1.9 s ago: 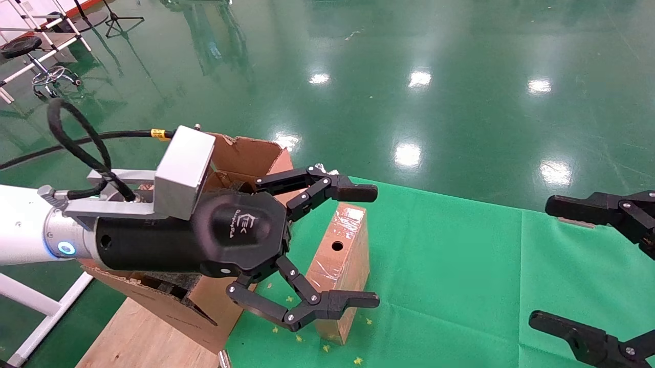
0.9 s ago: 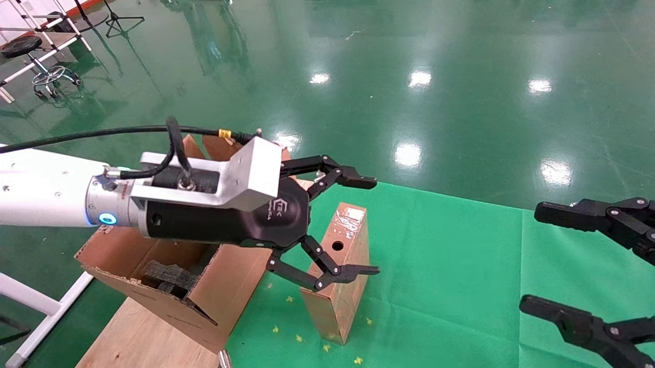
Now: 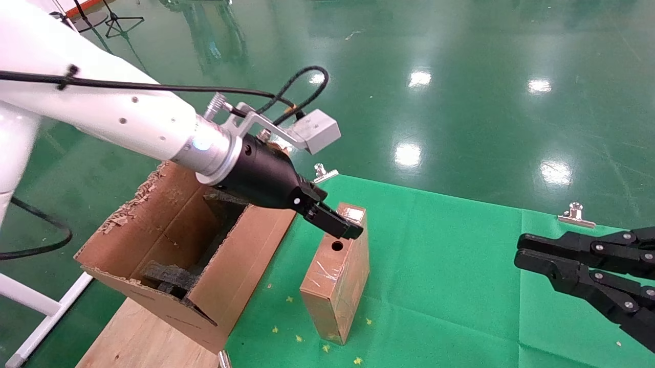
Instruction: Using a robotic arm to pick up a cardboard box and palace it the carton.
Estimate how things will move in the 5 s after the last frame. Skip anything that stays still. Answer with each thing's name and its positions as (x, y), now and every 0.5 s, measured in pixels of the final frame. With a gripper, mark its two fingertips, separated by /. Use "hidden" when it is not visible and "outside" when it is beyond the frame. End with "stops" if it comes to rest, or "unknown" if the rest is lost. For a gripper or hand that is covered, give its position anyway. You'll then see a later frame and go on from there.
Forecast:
small taped cardboard box: (337, 272) (337, 272) (336, 271) (335, 272) (331, 267) (304, 235) (223, 156) (163, 155) (157, 201) (169, 203) (175, 211)
robot's left gripper: (356, 235)/(332, 202) (356, 256)/(329, 225) (352, 272)/(326, 240) (351, 271)/(326, 240) (350, 266)/(331, 242) (327, 205)/(317, 194) (231, 82)/(222, 76) (164, 135)/(157, 128) (155, 173)/(148, 167) (165, 179)/(158, 175) (167, 183)/(161, 180)
robot's right gripper: (609, 299)/(612, 277) (609, 290)/(610, 284) (609, 290)/(610, 284) (609, 295)/(612, 280) (613, 319)/(622, 262) (627, 348)/(640, 247) (636, 362)/(650, 243) stops

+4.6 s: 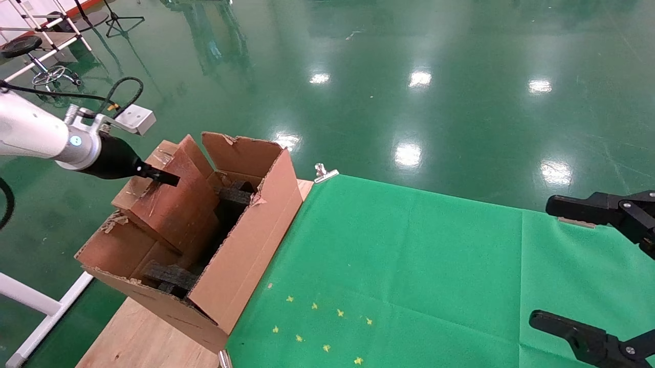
small taped cardboard box: (172, 202) (175, 214) (179, 225) (182, 236) (203, 249) (212, 255) (212, 255) (212, 255) (212, 255) (212, 255) hidden
robot's left gripper: (166, 178)/(160, 175) (168, 188)/(162, 185) (175, 214)/(170, 211) (179, 221)/(173, 217) (185, 208)/(173, 201) (194, 168)/(171, 155) (220, 166)/(194, 148) (278, 174)/(257, 153) (325, 189)/(308, 158) (357, 231)/(348, 176) (359, 316)/(365, 220)

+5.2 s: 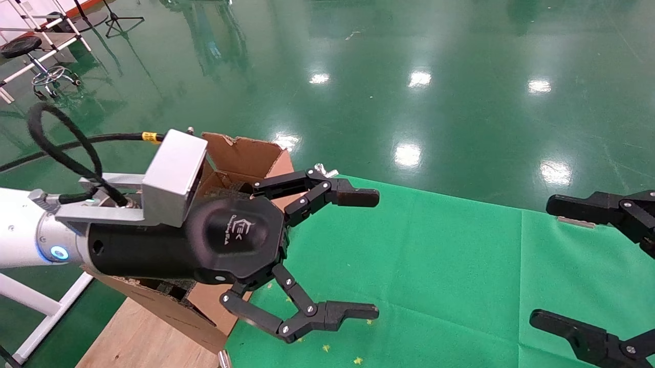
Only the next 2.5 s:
robot's left gripper: (358, 323)/(365, 223) (359, 310)/(365, 216) stops

